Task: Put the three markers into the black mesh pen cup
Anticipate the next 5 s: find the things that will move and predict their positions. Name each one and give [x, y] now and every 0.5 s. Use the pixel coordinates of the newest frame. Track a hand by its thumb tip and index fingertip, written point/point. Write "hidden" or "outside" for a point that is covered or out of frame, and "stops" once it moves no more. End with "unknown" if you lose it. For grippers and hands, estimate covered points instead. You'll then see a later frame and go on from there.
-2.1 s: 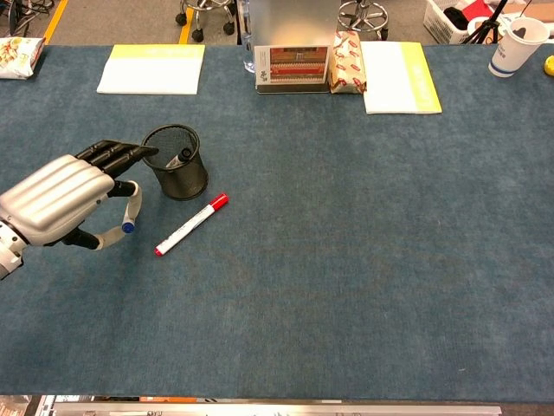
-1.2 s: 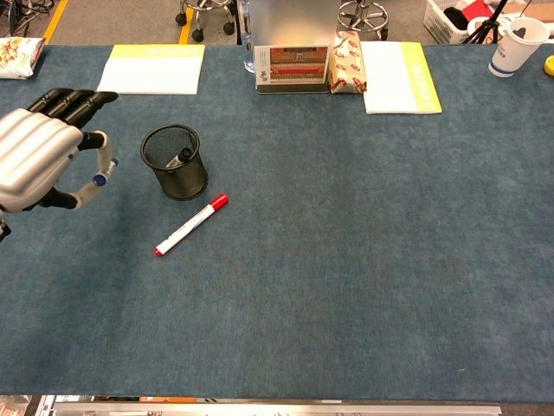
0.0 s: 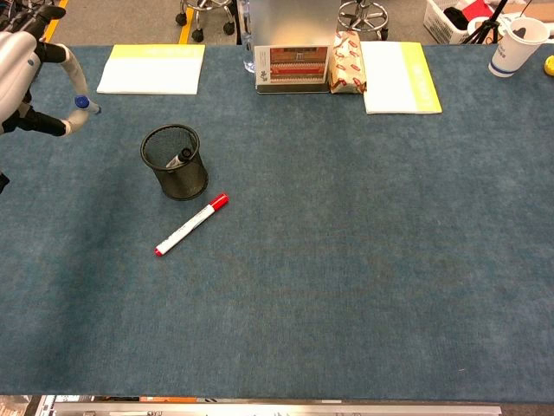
blue-capped white marker: [89, 106] [83, 91] [79, 90] [78, 92] [83, 91] [90, 85] [106, 89] [127, 100] [148, 119] [167, 144] [176, 158]
silver five-fingered robot hand: [84, 113]/[84, 97] [78, 94]/[77, 80] [75, 91]/[72, 76] [74, 91]/[69, 74] [77, 87]/[70, 69] [83, 77]/[73, 56] [96, 77]/[83, 55] [116, 83]/[101, 65] [134, 98]/[127, 82] [131, 116]/[132, 94] [91, 122]/[89, 81]

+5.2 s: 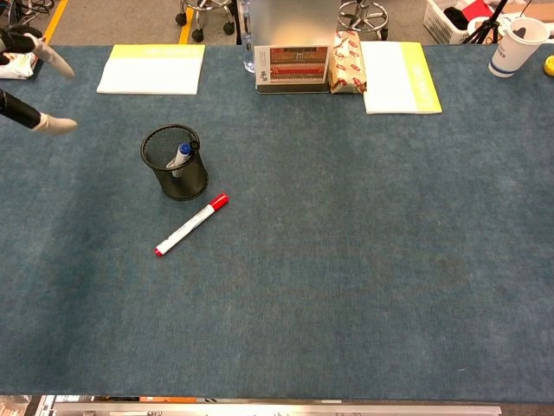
blue-capped white marker: [180, 163] [180, 163] [180, 163] [180, 163] [180, 163] [180, 163] [180, 163] [180, 163] [180, 163] [177, 165] [158, 165]
black-capped white marker: [180, 158] [180, 158] [180, 158] [180, 158] [180, 158] [180, 158] [180, 158] [180, 158] [179, 158] [177, 159] [157, 159]
black mesh pen cup: [175, 162] [175, 162] [175, 162] [175, 162] [175, 162] [175, 162] [175, 162] [175, 162] [174, 162] [171, 163] [152, 163]
silver five-fingered robot hand: [75, 125]/[72, 76] [61, 188]/[62, 149] [68, 233]/[69, 200] [88, 243]/[88, 214] [110, 236]/[107, 210] [119, 245]/[117, 219] [113, 213]/[111, 183] [125, 178]/[128, 133] [150, 187]/[151, 155] [161, 192]/[156, 171] [152, 186]/[142, 172]

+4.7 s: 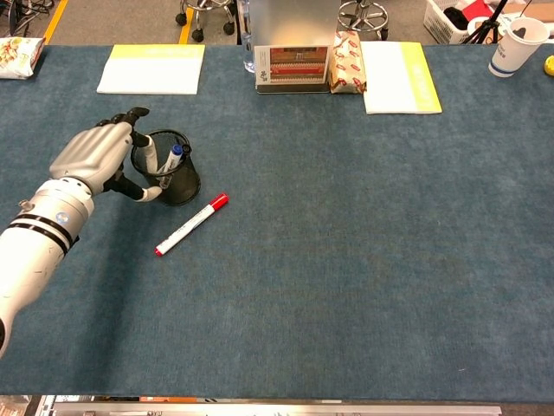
blue-capped white marker: [170, 168] [148, 161] [126, 161] [111, 162] [106, 161] [111, 164] stops
black-capped white marker: [171, 163] [145, 156] [121, 156] [101, 159] [94, 160] [101, 163] stops
black mesh pen cup: [166, 167] [140, 159] [115, 160] [106, 170] [105, 172] stops
silver five-fingered robot hand: [160, 190]/[152, 172] [144, 184]/[134, 172] [127, 184]/[114, 176] [113, 181]/[110, 165] [110, 173]/[111, 132] [119, 171]/[124, 113] [157, 194]/[169, 154] [191, 225]/[203, 193] [193, 226]/[204, 196] [190, 231]/[200, 201] [184, 232]/[193, 203]

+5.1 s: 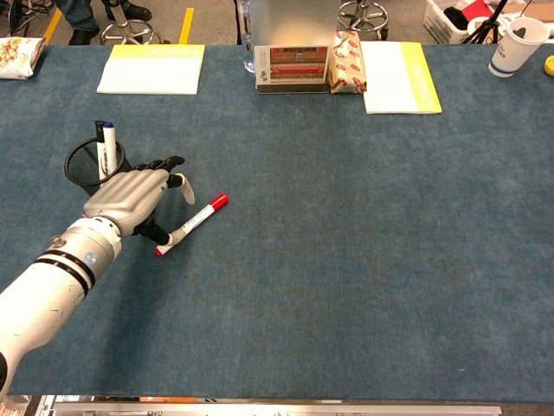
silver five-fingered robot hand: [183, 232]/[192, 203] [175, 232]/[182, 205] [179, 238]/[185, 211] [188, 239]/[194, 211] [188, 240]/[193, 215] [185, 244]/[190, 221] [188, 244]/[191, 223] [185, 249]/[191, 220] [176, 247]/[182, 219] [176, 247]/[182, 222] [179, 248]/[183, 228]

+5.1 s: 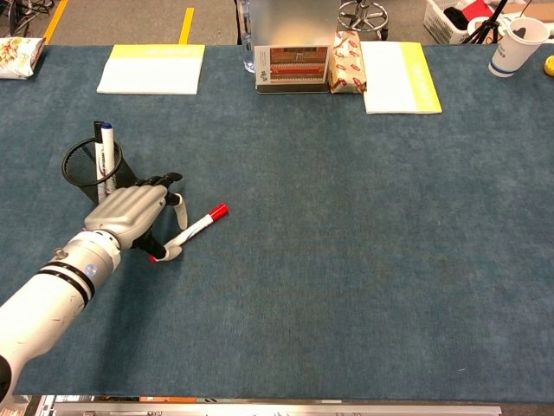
silver five-fingered robot hand: [180, 249]/[183, 229] [178, 250]/[179, 232] [177, 251]/[176, 237] [176, 251]/[176, 233] [174, 251]/[176, 232] [173, 251]/[173, 235] [173, 250]/[175, 231] [170, 253]/[172, 235] [169, 253]/[169, 238] [167, 252]/[166, 239] [165, 249]/[165, 236]

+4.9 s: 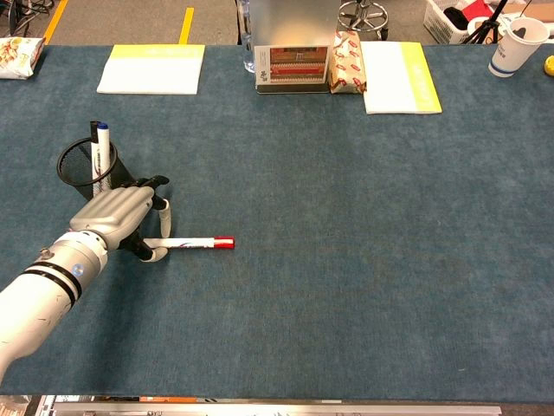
red-capped white marker: [187, 243] [184, 237] [172, 228] [184, 237] [188, 228] [184, 204] [149, 163] [107, 140] [65, 129] [29, 131] [2, 140]
silver five-fingered robot hand: [166, 250]/[165, 237] [162, 244]/[162, 231] [149, 234]/[149, 221] [162, 244]/[162, 230] [165, 234]/[165, 220] [161, 211]/[161, 196] [126, 171]/[124, 156] [82, 147]/[81, 133] [36, 135]/[36, 120] [0, 133]/[0, 117] [0, 140]/[0, 125]

